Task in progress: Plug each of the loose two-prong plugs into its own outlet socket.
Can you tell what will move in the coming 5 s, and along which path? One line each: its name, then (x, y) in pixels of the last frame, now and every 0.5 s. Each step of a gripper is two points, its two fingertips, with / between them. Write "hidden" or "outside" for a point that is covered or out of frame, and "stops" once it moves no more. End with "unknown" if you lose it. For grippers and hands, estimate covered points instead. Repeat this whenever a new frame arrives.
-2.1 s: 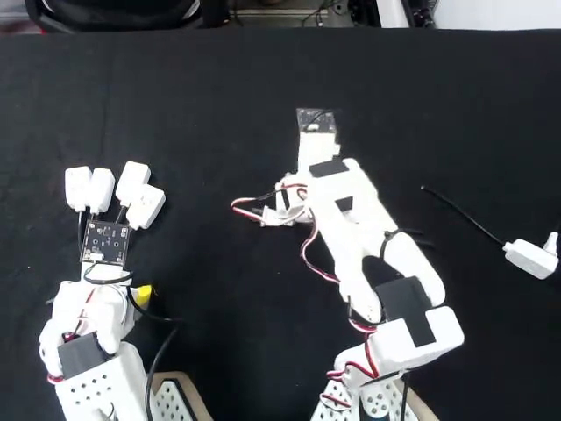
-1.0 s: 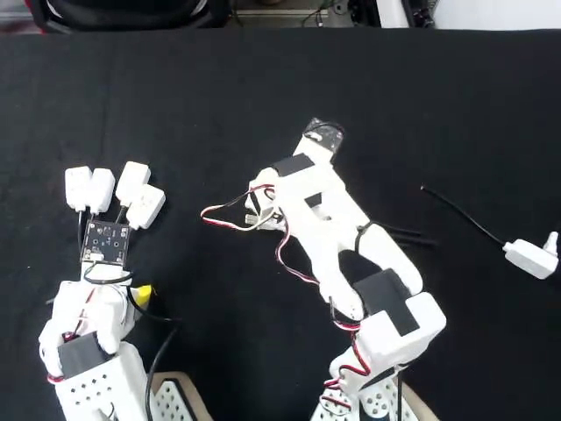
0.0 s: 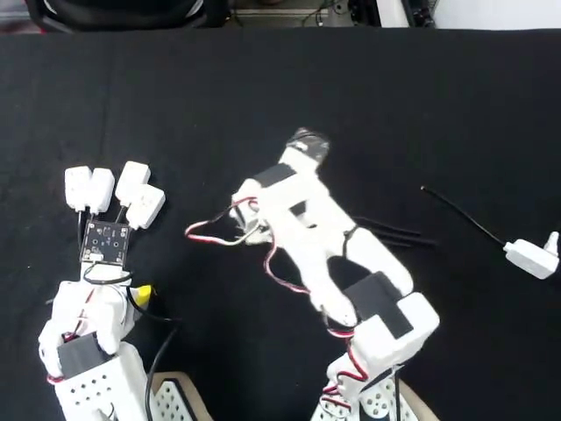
white two-prong plug with black cord: (259, 235) (250, 234) (250, 234) (250, 234) (250, 234) (256, 206) (258, 197) (257, 197) (245, 196) (232, 196) (232, 195)
right gripper: (260, 227)/(280, 241) (254, 223)/(276, 232) (267, 214)/(289, 222) (264, 223)/(286, 224) (260, 232)/(283, 227) (274, 209)/(296, 208) (271, 196)/(293, 199) (261, 192)/(280, 204) (246, 191)/(266, 204) (234, 189)/(254, 202) (232, 184)/(252, 196)

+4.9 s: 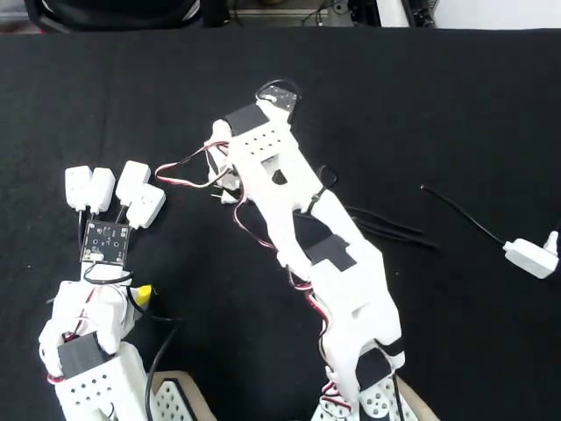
white two-prong plug with black cord: (232, 196) (231, 194) (231, 194) (234, 195) (243, 206) (269, 243) (270, 243) (272, 241) (274, 239) (270, 243) (269, 236)
right gripper: (231, 184)/(252, 196) (234, 182)/(252, 198) (230, 186)/(246, 202) (231, 189)/(248, 199) (238, 203)/(255, 205) (265, 246)/(278, 238) (265, 246)/(278, 237) (267, 244)/(280, 236) (268, 242)/(281, 234) (264, 245)/(277, 237) (263, 239)/(276, 231)

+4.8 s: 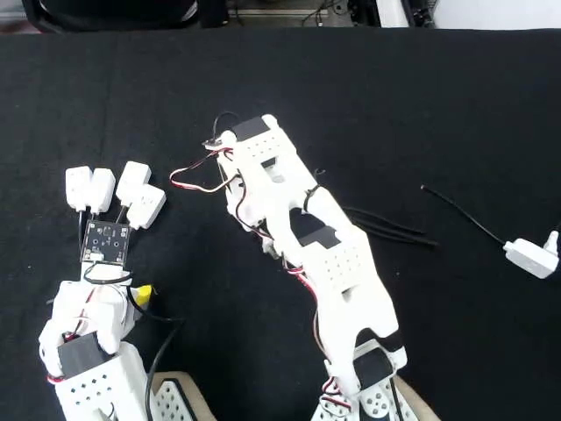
white two-prong plug with black cord: (270, 243) (267, 225) (254, 179) (235, 183) (219, 209) (210, 221) (204, 209) (202, 204) stops
left gripper: (152, 288)/(112, 274) (154, 289)/(115, 275) (179, 287)/(143, 268) (220, 255)/(180, 234) (222, 247)/(183, 222) (211, 244)/(172, 219) (183, 242)/(140, 225) (142, 245)/(96, 239) (112, 279)/(70, 275) (112, 288)/(72, 281) (113, 289)/(73, 282)
right gripper: (264, 246)/(277, 238) (261, 229)/(274, 221) (248, 182)/(261, 177) (228, 185)/(242, 181) (212, 213)/(226, 207) (212, 223)/(226, 216) (245, 196)/(254, 193) (239, 199)/(250, 196) (198, 206)/(219, 207) (197, 193)/(217, 208) (199, 193)/(218, 206)

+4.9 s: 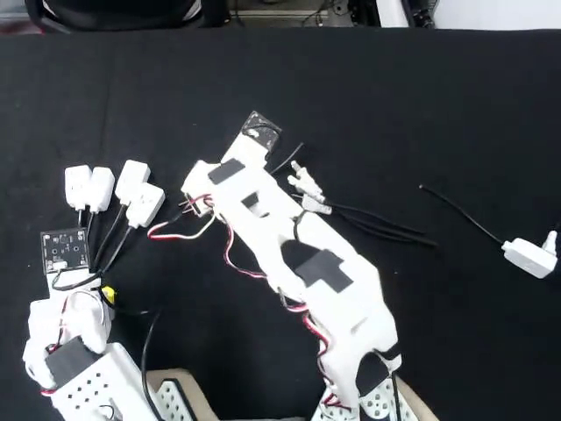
white two-prong plug with black cord: (201, 203) (200, 203) (200, 203) (198, 202) (199, 203) (209, 214) (244, 238) (279, 263) stops
right gripper: (198, 193)/(217, 207) (202, 191)/(222, 202) (203, 190)/(224, 199) (198, 189)/(217, 203) (196, 192)/(215, 203) (205, 206)/(220, 211) (237, 235)/(251, 233) (269, 265)/(282, 255) stops

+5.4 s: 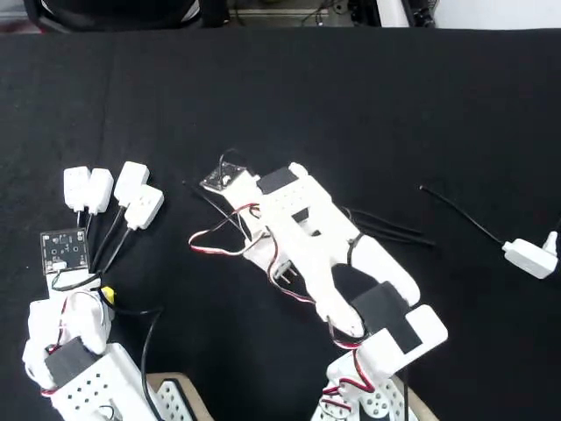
white two-prong plug with black cord: (279, 267) hidden hidden (271, 273) (273, 274) (270, 273) (271, 273) (279, 274) (272, 264) (261, 234) (250, 222)
right gripper: (269, 268)/(286, 254) (262, 275)/(279, 259) (262, 275)/(278, 261) (263, 275)/(277, 263) (264, 275)/(278, 264) (263, 276)/(275, 265) (263, 276)/(276, 266) (271, 276)/(283, 266) (266, 267)/(278, 257) (253, 238)/(266, 229) (241, 226)/(255, 217)

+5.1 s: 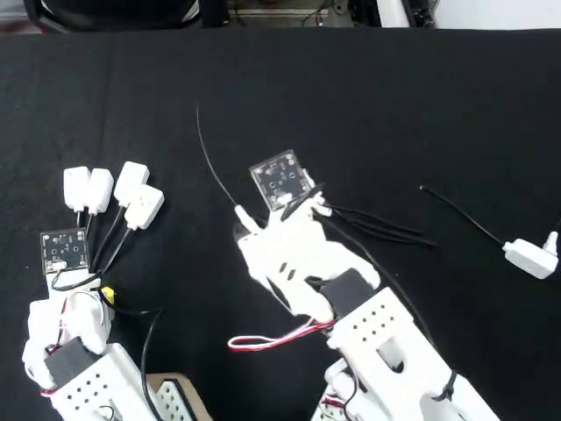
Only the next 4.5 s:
white two-prong plug with black cord: (248, 221) (245, 214) (250, 214) (256, 215) (236, 232) (233, 249) (230, 251) (251, 244) (266, 233) (271, 222)
left gripper: (113, 289)/(73, 282) (171, 277)/(134, 260) (225, 262)/(188, 239) (250, 268)/(212, 246) (239, 274)/(202, 247) (224, 269)/(186, 240) (218, 262)/(178, 238) (186, 242)/(142, 227) (155, 246)/(110, 237) (138, 270)/(95, 261)
right gripper: (238, 225)/(252, 216) (234, 216)/(249, 209) (238, 211)/(253, 205) (244, 209)/(259, 206) (222, 228)/(238, 223) (215, 244)/(231, 236) (214, 244)/(230, 236) (237, 237)/(251, 230) (254, 226)/(267, 220) (259, 215)/(273, 209)

